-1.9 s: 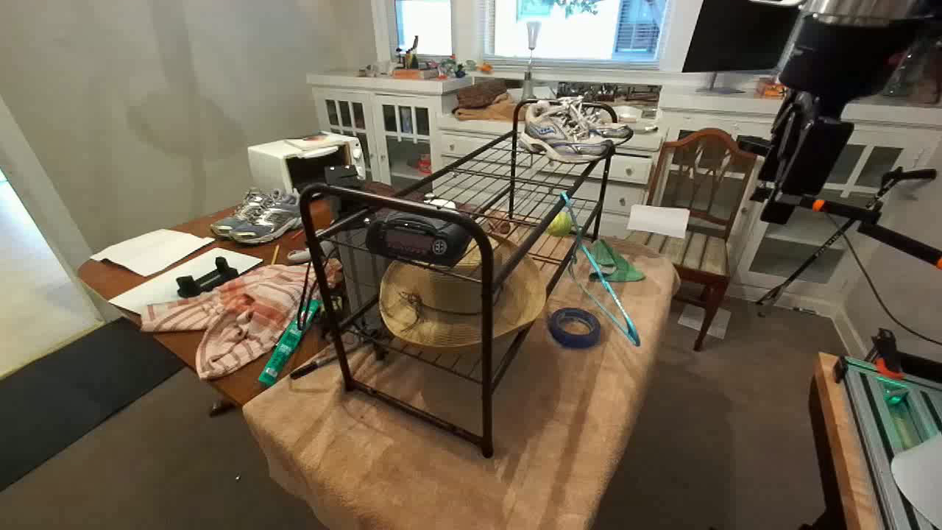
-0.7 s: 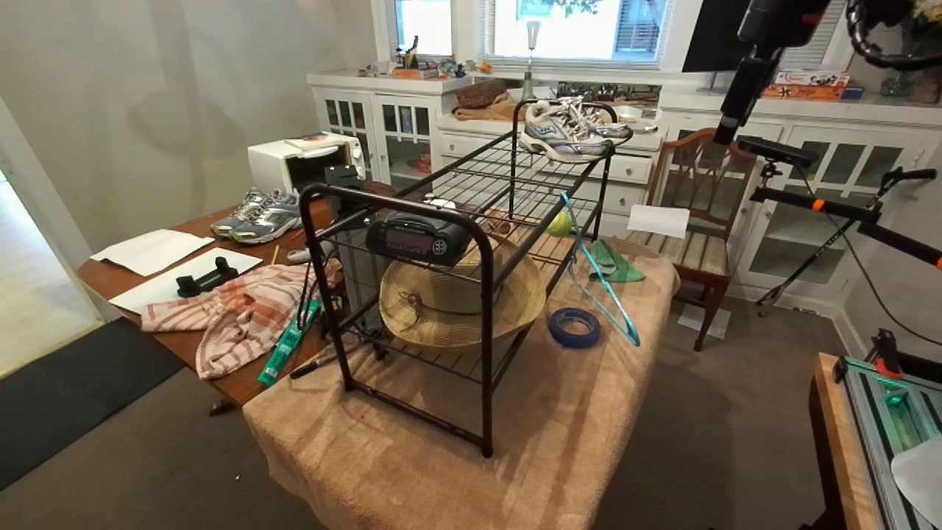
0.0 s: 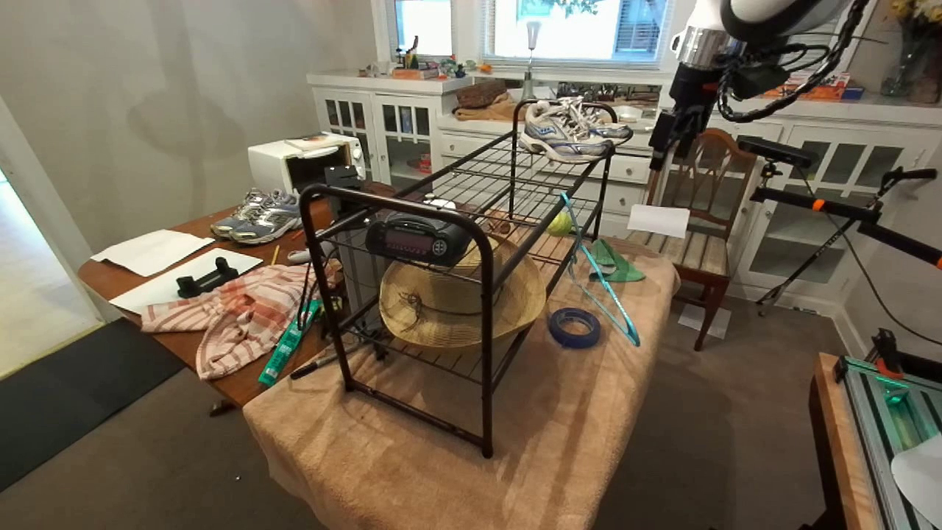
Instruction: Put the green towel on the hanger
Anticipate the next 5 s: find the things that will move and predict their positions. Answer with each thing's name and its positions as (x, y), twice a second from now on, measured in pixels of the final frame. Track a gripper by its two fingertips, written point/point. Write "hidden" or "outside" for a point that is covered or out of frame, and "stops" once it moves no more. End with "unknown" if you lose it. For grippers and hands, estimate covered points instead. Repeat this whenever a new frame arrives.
gripper: (679, 158)/(656, 170) (679, 172)/(656, 183) (688, 178)/(664, 189) (683, 181)/(659, 192) (670, 206)/(649, 218) (649, 223)/(630, 236) (644, 222)/(625, 236) (630, 238)/(612, 253) (623, 245)/(607, 259) (619, 249)/(606, 262) (617, 252)/(605, 265)

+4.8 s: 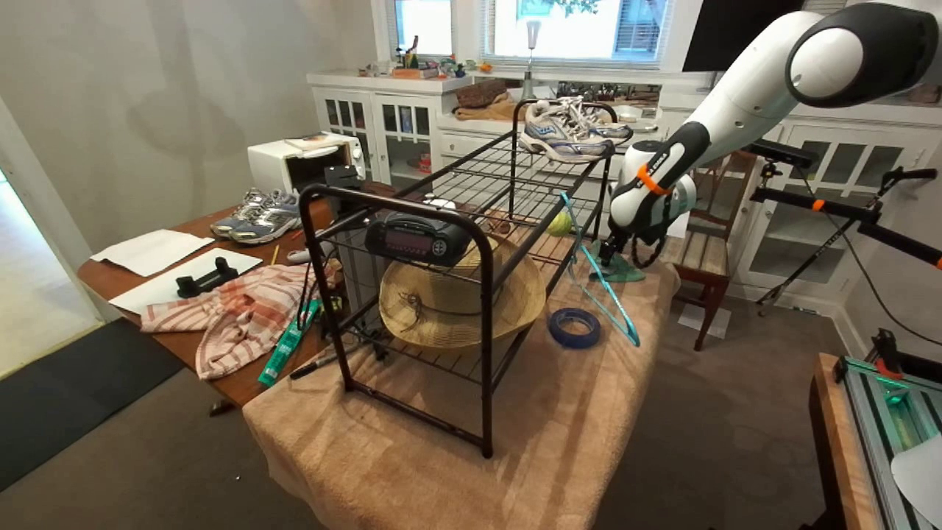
green towel: (612, 265) (613, 265) (613, 265) (614, 265) (617, 266) (620, 266) (624, 269) (633, 277) (629, 278) (618, 275) (598, 261)
gripper: (618, 252)/(606, 265) (615, 256)/(607, 265) (617, 258)/(612, 263) (614, 260)/(613, 261) (615, 259)/(615, 259) (627, 252)/(626, 252) (639, 247)/(638, 248) (637, 249)/(636, 249) (630, 255)/(629, 256) (615, 245)/(615, 246) (590, 229)/(590, 230)

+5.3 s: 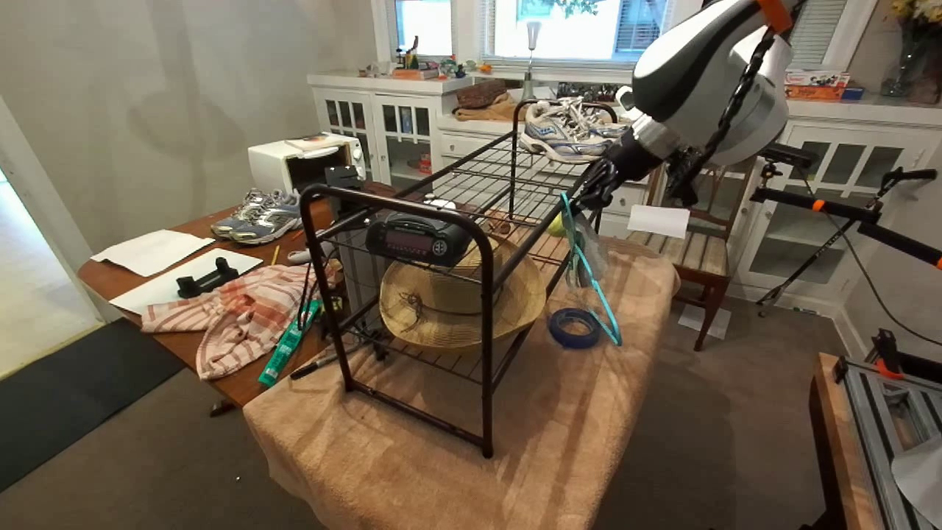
green towel: (586, 252) (606, 250) (623, 263) (614, 271) (606, 267) (606, 274) (608, 294) (608, 306) (604, 313) (602, 319) (599, 322)
gripper: (570, 213)/(570, 214) (606, 215)/(606, 216) (624, 224)/(624, 225) (617, 234)/(617, 235) (615, 223)/(615, 224) (614, 235)/(614, 236) (611, 264)/(611, 265) (615, 283)/(615, 284) (614, 300)/(615, 301) (609, 303)/(610, 305) (609, 306)/(610, 307)

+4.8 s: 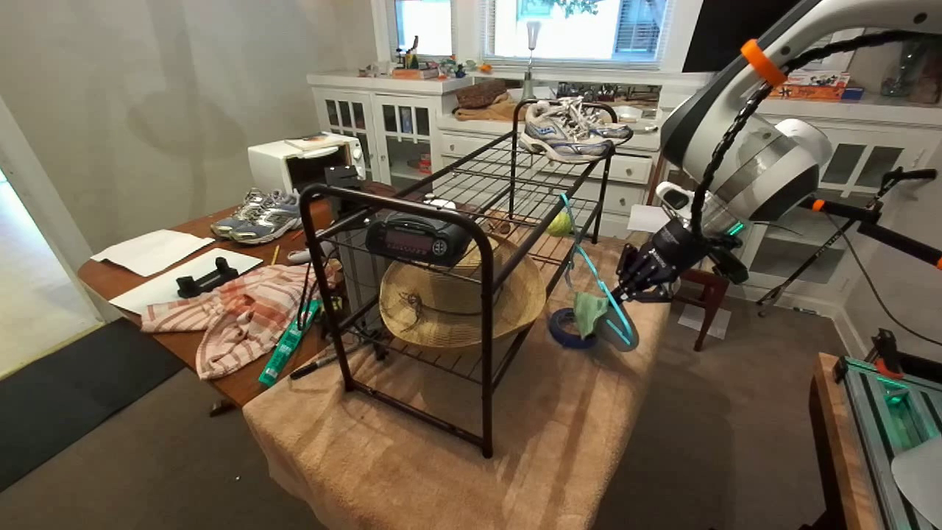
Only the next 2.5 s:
gripper: (609, 305)/(610, 306) (606, 300)/(614, 312) (617, 287)/(637, 319) (655, 278)/(669, 312) (675, 310)/(685, 342) (685, 320)/(694, 352)

